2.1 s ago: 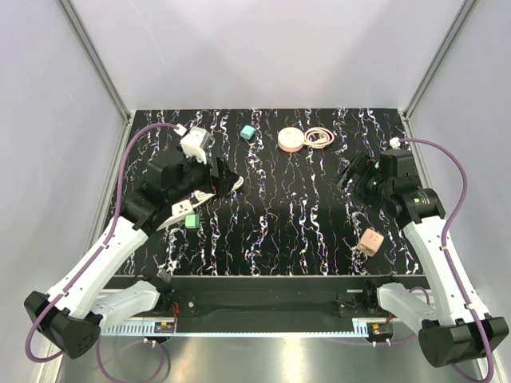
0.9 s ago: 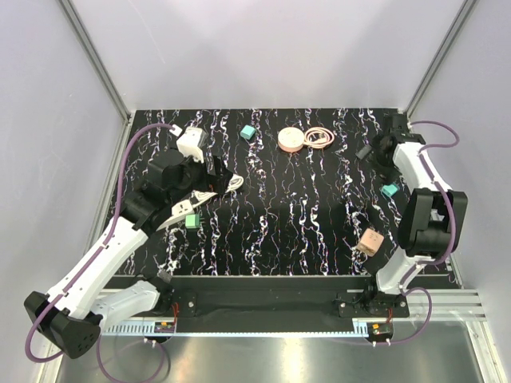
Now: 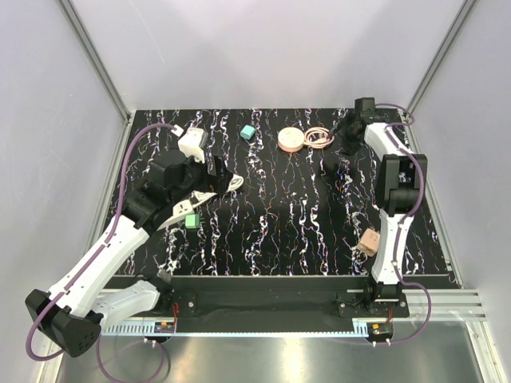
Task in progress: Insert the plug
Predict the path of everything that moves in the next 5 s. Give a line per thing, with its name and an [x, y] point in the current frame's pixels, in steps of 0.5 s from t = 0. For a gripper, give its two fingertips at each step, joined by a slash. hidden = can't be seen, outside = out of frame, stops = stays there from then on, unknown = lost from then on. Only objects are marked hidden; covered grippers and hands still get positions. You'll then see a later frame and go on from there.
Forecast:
round pink power socket: [291, 140] [291, 140] [299, 147] [313, 162] [317, 169] [322, 176] stops
robot's left gripper: [204, 167]/[232, 173] [206, 168]/[233, 174] [206, 169]/[233, 175] [206, 169]/[233, 175] [206, 169]/[233, 175] [207, 169]/[234, 175] [208, 170]/[234, 176] [212, 172]/[238, 178] [216, 175]/[241, 180] stops
robot's right gripper: [328, 139]/[340, 151] [312, 138]/[322, 149] [323, 143]/[327, 145] [340, 159]/[346, 160] [354, 152]/[375, 160] [385, 183]/[406, 197] [383, 185]/[399, 197] [382, 177]/[383, 177] [392, 177]/[407, 188] [389, 179]/[402, 191] [390, 185]/[397, 190]

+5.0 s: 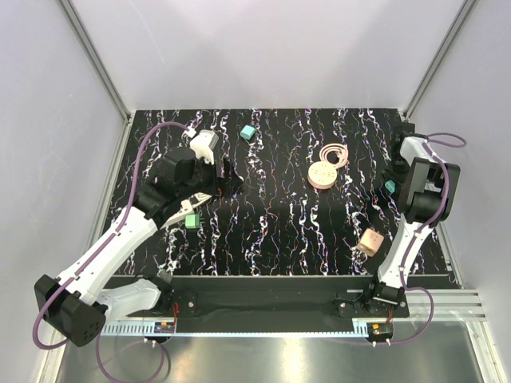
teal plug adapter: [392, 186] [349, 163] [289, 182] [277, 187] [275, 190] [275, 189] [273, 151] [271, 154] [277, 159] [301, 151] [320, 166]
robot's left gripper: [217, 175]/[242, 181] [224, 170]/[244, 171] [243, 168]/[255, 166] [264, 181]/[276, 180] [275, 182]/[279, 181] [276, 182]/[278, 180] [266, 145]/[267, 144] [265, 148]/[264, 147] [269, 155]/[267, 154] [226, 148]/[248, 146] [212, 177]/[236, 178]
robot's right gripper: [390, 184]/[398, 190] [347, 156]/[359, 158] [288, 188]/[296, 180] [276, 191]/[284, 182] [276, 193]/[283, 184] [272, 195]/[290, 179] [271, 185]/[283, 182] [278, 159]/[282, 161] [275, 158]/[275, 159] [305, 143]/[310, 146] [320, 162]/[327, 164]

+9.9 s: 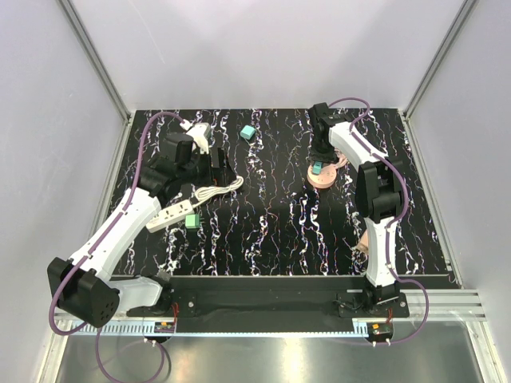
pink cube adapter: [370, 243] [370, 243] [370, 243] [370, 243] [370, 243] [368, 242] [348, 233] [327, 224] [297, 206] [286, 205] [284, 206]
robot's left gripper: [210, 175]/[235, 176] [210, 175]/[235, 176] [210, 175]/[235, 176] [210, 175]/[235, 176] [209, 174]/[234, 175] [209, 174]/[234, 176] [209, 174]/[234, 175] [213, 173]/[237, 175] [242, 179]/[256, 191] [258, 186]/[269, 210] [274, 191]/[285, 217]
robot's right gripper: [315, 167]/[321, 168] [315, 167]/[321, 168] [314, 165]/[322, 167] [308, 167]/[325, 169] [332, 170]/[353, 175] [355, 211]/[379, 227] [362, 233]/[382, 249] [330, 219]/[345, 228] [295, 200]/[304, 207] [288, 201]/[291, 208] [286, 203]/[289, 211]

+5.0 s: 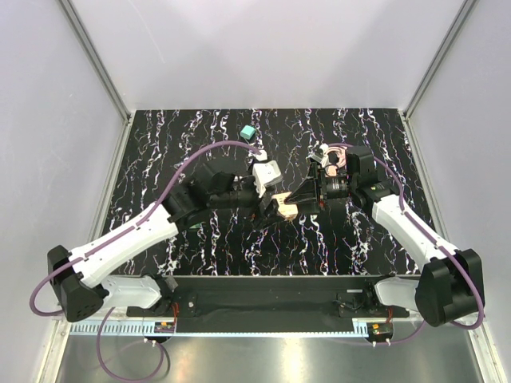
pink cube adapter: [284, 206] [284, 206] [284, 211] [270, 191] [266, 183] [266, 182] [264, 181] [261, 183] [282, 179] [290, 179] [315, 166]
robot's left gripper: [274, 190]/[285, 217] [278, 199]/[285, 216] [277, 202]/[285, 217] [258, 187]/[268, 194] [259, 183]/[269, 181] [260, 181]/[269, 178] [260, 182]/[269, 178] [258, 182]/[267, 178] [236, 174]/[250, 168] [218, 182]/[238, 179] [206, 189]/[229, 188]
robot's right gripper: [286, 203]/[289, 211] [285, 203]/[289, 211] [285, 197]/[293, 204] [294, 182]/[313, 180] [277, 194]/[297, 180] [258, 196]/[278, 180] [259, 192]/[276, 178] [258, 190]/[273, 178] [270, 202]/[282, 188] [289, 188]/[295, 176] [317, 170]/[328, 156]

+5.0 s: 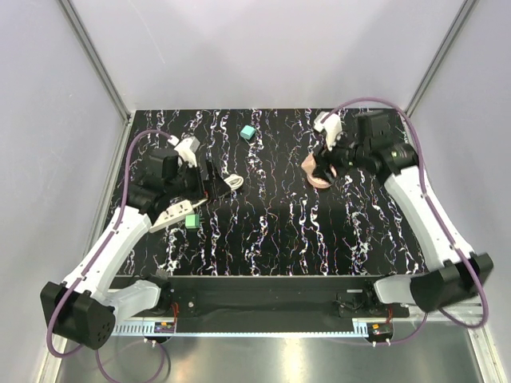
pink cube adapter: [314, 166] [337, 162] [337, 166] [335, 168] [333, 168] [332, 167] [331, 166] stops
robot's right gripper: [315, 173]/[325, 159] [340, 167]/[347, 154] [340, 175]/[344, 161] [337, 176]/[340, 163] [336, 176]/[339, 164] [336, 176]/[339, 163] [334, 175]/[336, 162] [334, 172]/[336, 159] stops

